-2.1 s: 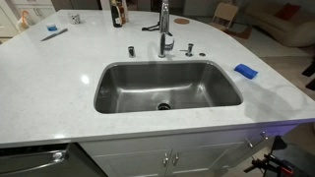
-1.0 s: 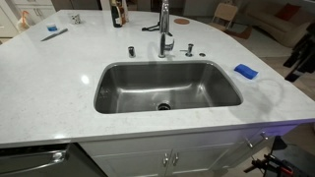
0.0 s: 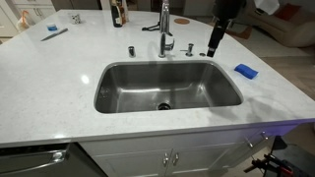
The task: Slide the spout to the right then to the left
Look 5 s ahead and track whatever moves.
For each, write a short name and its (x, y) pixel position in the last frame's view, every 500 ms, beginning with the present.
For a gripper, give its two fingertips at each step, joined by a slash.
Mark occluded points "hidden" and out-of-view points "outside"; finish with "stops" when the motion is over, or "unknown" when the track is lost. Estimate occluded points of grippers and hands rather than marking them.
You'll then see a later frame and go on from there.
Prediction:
chrome faucet spout: (164, 22) (164, 22) (164, 22) (164, 22) (164, 22) (164, 22) (164, 22) (165, 22) (167, 21) (170, 21) (173, 21)
gripper: (215, 45)/(210, 56) (192, 41)/(181, 51) (179, 33)/(168, 46) (172, 29)/(163, 44) (163, 28)/(158, 45) (160, 16)/(157, 36) (160, 12)/(157, 31) (161, 10)/(158, 29) (165, 6)/(161, 25) (170, 2)/(166, 21) (173, 2)/(168, 20)

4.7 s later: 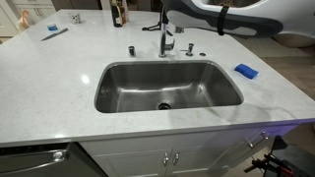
chrome faucet spout: (171, 21) (174, 21) (176, 20) (177, 19) (179, 19) stops
gripper: (171, 2)/(167, 21) (175, 2)/(169, 20) (179, 2)/(173, 18) (183, 4)/(175, 18) (192, 5)/(184, 18) (202, 7)/(195, 18) (212, 7)/(204, 19) (216, 8)/(209, 20) (214, 8)/(208, 20) (209, 9)/(203, 21) (199, 5)/(193, 16)

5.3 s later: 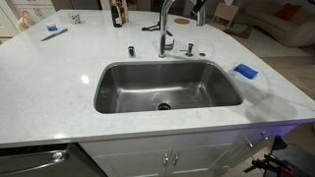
gripper: (199, 3)/(193, 14) (203, 5)/(196, 17) (204, 6)/(198, 18) (204, 5)/(198, 18) (208, 3)/(203, 15) outside/(223, 1) outside/(242, 4) (244, 5)/(246, 15) (244, 5)/(246, 15) (244, 5)/(246, 15) outside/(241, 11)

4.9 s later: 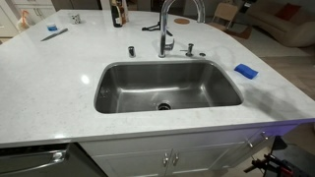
gripper: (244, 1)/(242, 12) outside/(240, 9) outside/(229, 8) outside/(217, 6) outside/(212, 5) (212, 4)/(208, 13) (206, 4)/(201, 14) (206, 4)/(200, 13) (201, 7)/(193, 15) (202, 11)/(194, 20) (202, 13)/(195, 22)

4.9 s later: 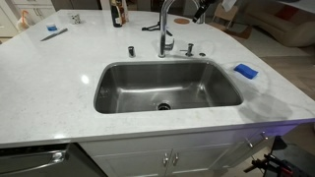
chrome faucet spout: (180, 18) (180, 18) (180, 18) (180, 18) (179, 19) (178, 19) (177, 19) (171, 21) (164, 22) (162, 22) (162, 22)
gripper: (202, 13)/(195, 22) (202, 13)/(195, 22) (202, 14)/(196, 23) (202, 15)/(197, 25) (202, 15)/(196, 25) (201, 15)/(193, 23) (195, 11)/(186, 20) (181, 11)/(173, 20) (168, 31)/(161, 40) stops

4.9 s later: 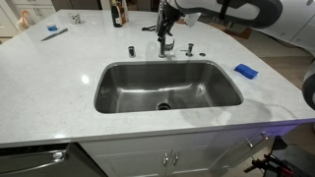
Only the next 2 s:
gripper: (168, 32)/(160, 41) (163, 28)/(156, 38) (159, 23)/(152, 34) (165, 21)/(161, 33) (175, 20)/(172, 31)

